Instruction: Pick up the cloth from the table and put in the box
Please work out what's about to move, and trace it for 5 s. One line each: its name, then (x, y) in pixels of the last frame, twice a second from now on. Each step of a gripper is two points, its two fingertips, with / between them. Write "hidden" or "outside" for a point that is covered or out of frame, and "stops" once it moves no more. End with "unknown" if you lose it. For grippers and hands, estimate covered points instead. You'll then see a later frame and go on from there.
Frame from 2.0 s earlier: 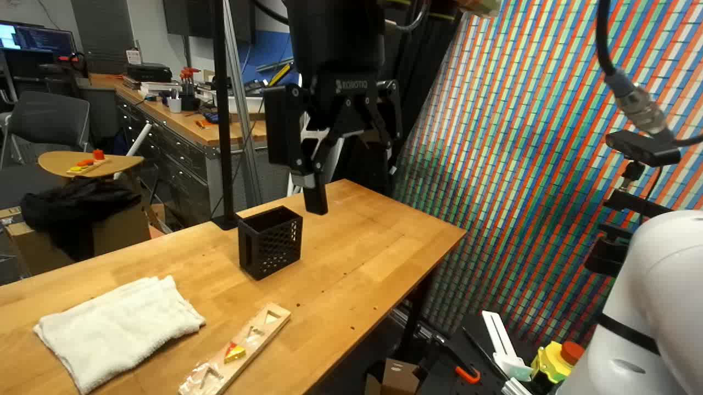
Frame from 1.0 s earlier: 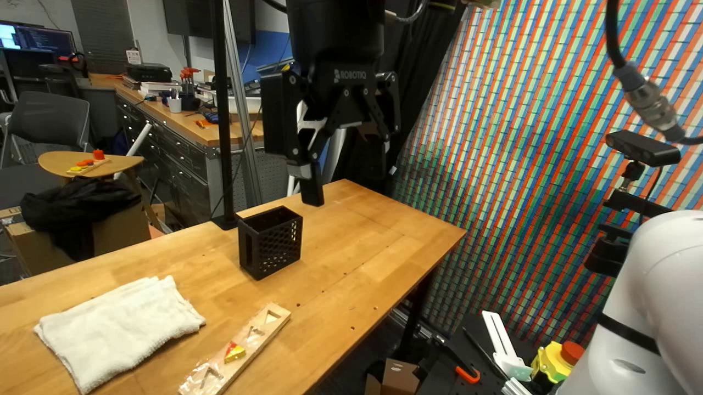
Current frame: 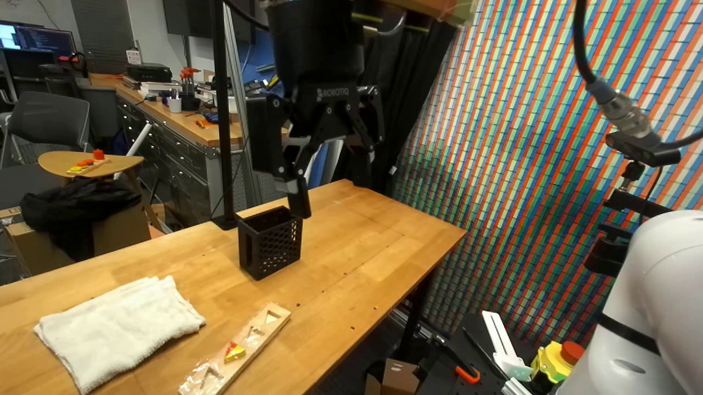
white cloth: (119, 329) (119, 329) (119, 329) (119, 329) (119, 329) (119, 329) (119, 329) (109, 330) (99, 330) (100, 307) (133, 247)
gripper: (360, 184)/(305, 211) (291, 186)/(237, 219) (218, 198)/(163, 236) (147, 232)/(91, 277) (122, 243)/(81, 286) (132, 267)/(100, 307) (137, 301)/(107, 339) (123, 330)/(98, 360) (101, 333)/(95, 340) (107, 300)/(102, 306) (138, 237)/(132, 241)

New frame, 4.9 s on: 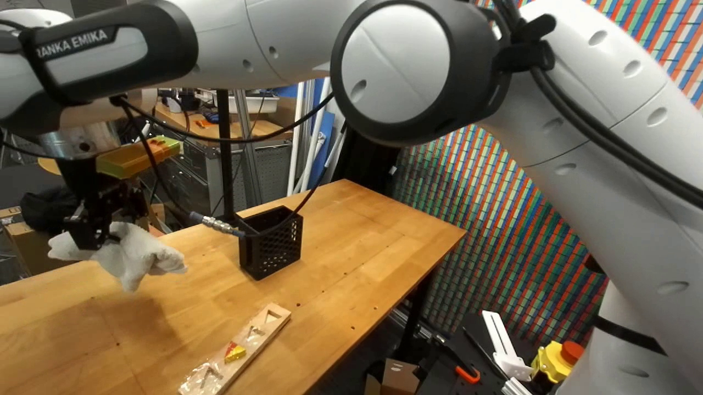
white cloth: (122, 252) (202, 212) (256, 199) (277, 204) (275, 214) (272, 224) (269, 222) stops
gripper: (130, 245)/(124, 249) (206, 202)/(202, 205) (270, 188)/(267, 191) (284, 199)/(280, 202) (280, 208)/(277, 210) (270, 228)/(266, 230) (263, 240)/(260, 242) (265, 237)/(260, 240) (265, 214)/(252, 227) (262, 205)/(251, 219) (259, 207)/(256, 211)

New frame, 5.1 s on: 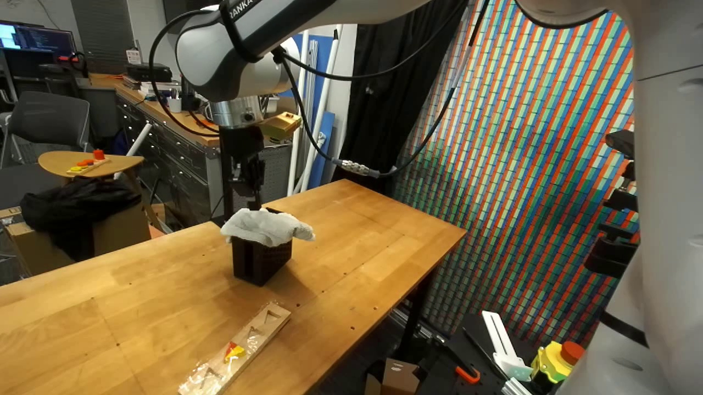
gripper: (258, 207)/(256, 210) (256, 224)/(256, 224) (262, 226)/(262, 226) (270, 225)/(270, 225) (269, 238)/(269, 238) (269, 247)/(269, 247) (267, 245)/(267, 245) (262, 216)/(262, 216) (275, 193)/(275, 193) (285, 206)/(285, 206) (288, 214)/(288, 214)

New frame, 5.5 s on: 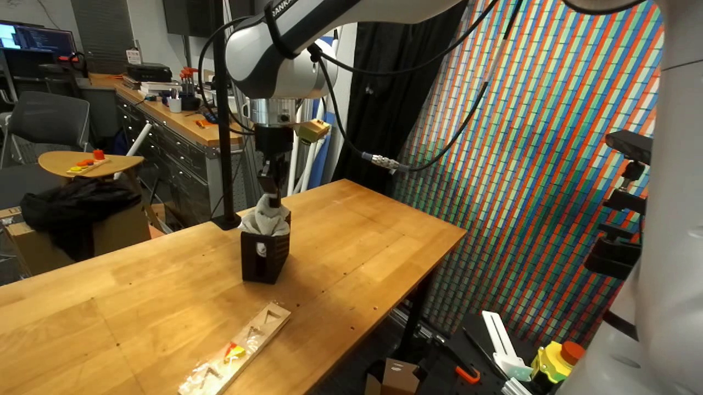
white cloth: (266, 224) (265, 225) (265, 227) (265, 233) (265, 238) (266, 239) (269, 244) stops
gripper: (277, 206)/(276, 206) (269, 211)/(269, 211) (269, 219)/(269, 220) (271, 237)/(271, 237) (272, 245)/(272, 245) (273, 244)/(273, 245) (277, 237)/(277, 237) (278, 227)/(278, 227) (270, 217)/(270, 217) (265, 225)/(265, 226) (268, 234)/(267, 234)

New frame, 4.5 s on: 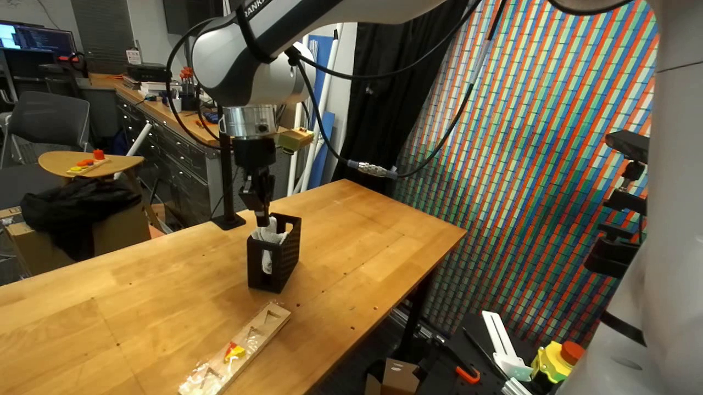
gripper: (265, 225)/(265, 225) (267, 233)/(267, 234) (274, 237)/(274, 237) (272, 244)/(272, 244) (281, 250)/(281, 251) (278, 257)/(278, 257) (277, 261)/(277, 261) (277, 245)/(277, 245) (280, 209)/(279, 209) (286, 182)/(286, 183) (290, 178)/(287, 182)

